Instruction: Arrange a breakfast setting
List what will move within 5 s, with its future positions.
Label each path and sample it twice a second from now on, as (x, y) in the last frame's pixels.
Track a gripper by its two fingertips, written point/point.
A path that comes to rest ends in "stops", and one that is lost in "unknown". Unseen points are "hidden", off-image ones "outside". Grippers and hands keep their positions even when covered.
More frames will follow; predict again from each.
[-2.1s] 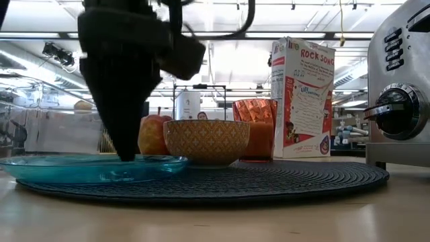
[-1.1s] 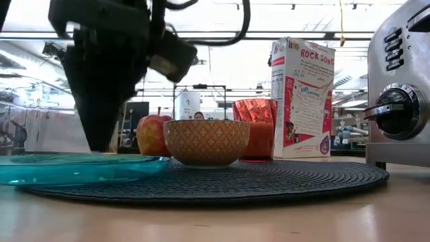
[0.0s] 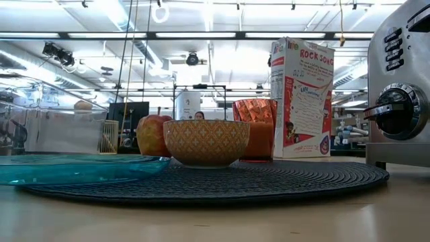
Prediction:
slice of bread: hidden hidden hidden hidden hidden hidden hidden (74, 30) (71, 106) (74, 121) (71, 128)
robot's right gripper: outside outside outside outside outside outside outside (113, 4)/(112, 3) (101, 99)/(101, 97) (102, 117)/(101, 114) (106, 129)/(102, 115)

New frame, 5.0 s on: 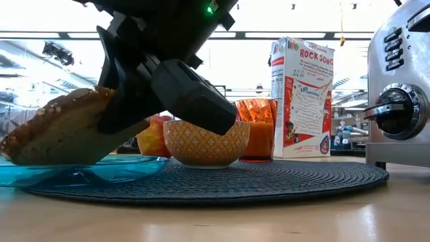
slice of bread: (71, 128) (72, 137) (69, 158) (67, 169) stops
robot's left gripper: outside outside outside outside outside (129, 58)/(144, 56) (126, 76)/(137, 74) (137, 88)/(146, 86) (117, 97)/(121, 96) (91, 108)/(93, 109) (93, 110)/(92, 111)
robot's right gripper: (106, 129)/(102, 115) (107, 140)/(101, 118) (107, 114)/(101, 94) outside outside outside outside outside outside outside outside

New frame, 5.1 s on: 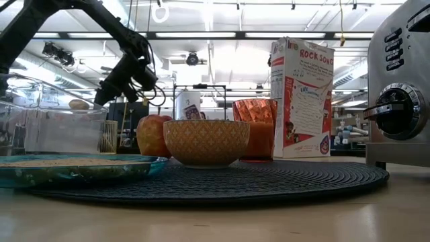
gold spoon: (93, 120) (93, 120) (93, 120) (92, 119) (91, 119) (95, 118) (99, 118) (101, 118) stops
gold wire utensil holder: (105, 136) (105, 136) (105, 136) (105, 136) (105, 136) (107, 136) (110, 136) (113, 136) stops
robot's left gripper: (93, 110)/(92, 111) (91, 115)/(90, 117) (91, 117)/(90, 118) (93, 119)/(92, 119) (110, 115)/(113, 115) (110, 126)/(114, 127) (116, 127)/(118, 127) (123, 126)/(126, 126) (121, 107)/(127, 106) (111, 112)/(115, 111) (97, 113)/(99, 112)

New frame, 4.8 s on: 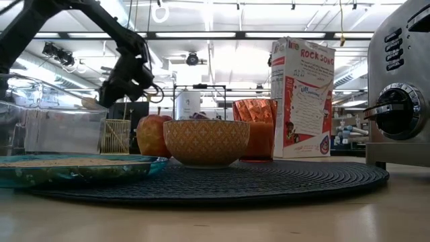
gold spoon: (103, 119) (103, 119) (103, 118) (103, 118) (103, 118) (103, 118) (103, 118) (105, 107) (102, 88) (111, 52) (164, 14)
robot's left gripper: (100, 113)/(102, 113) (90, 117)/(93, 116) (98, 114)/(99, 113) (99, 113)/(100, 113) (95, 115)/(96, 114) (93, 116)/(94, 115) (93, 115)/(93, 115) (95, 105)/(95, 105) (93, 88)/(93, 88) (102, 55)/(101, 56) (154, 16)/(153, 18)

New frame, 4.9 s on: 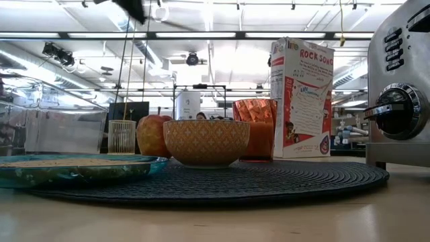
gold spoon: (151, 17) (216, 2) hidden hidden hidden (252, 1) hidden hidden (225, 6) (280, 18) (297, 49)
robot's left gripper: (144, 24)/(143, 25) outside outside outside outside outside outside outside outside stops
robot's right gripper: outside outside outside outside outside outside outside outside outside outside (287, 58)/(291, 58)

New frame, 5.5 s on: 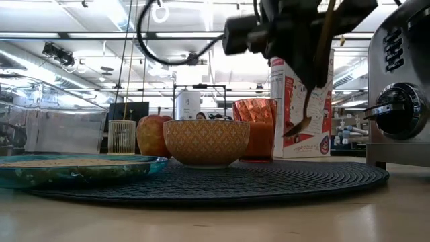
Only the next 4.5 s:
gold spoon: (314, 79) (304, 111) (299, 134) (297, 146) (296, 152) (299, 150) (293, 149) (291, 152) (294, 164) (296, 164)
robot's right gripper: (319, 88)/(323, 87) (298, 124)/(303, 123) (302, 151)/(307, 150) (300, 169)/(305, 168) (299, 169)/(304, 168) (304, 166)/(308, 166) (295, 165)/(299, 165) (301, 170)/(306, 170) (300, 173)/(311, 172) (301, 174)/(316, 172)

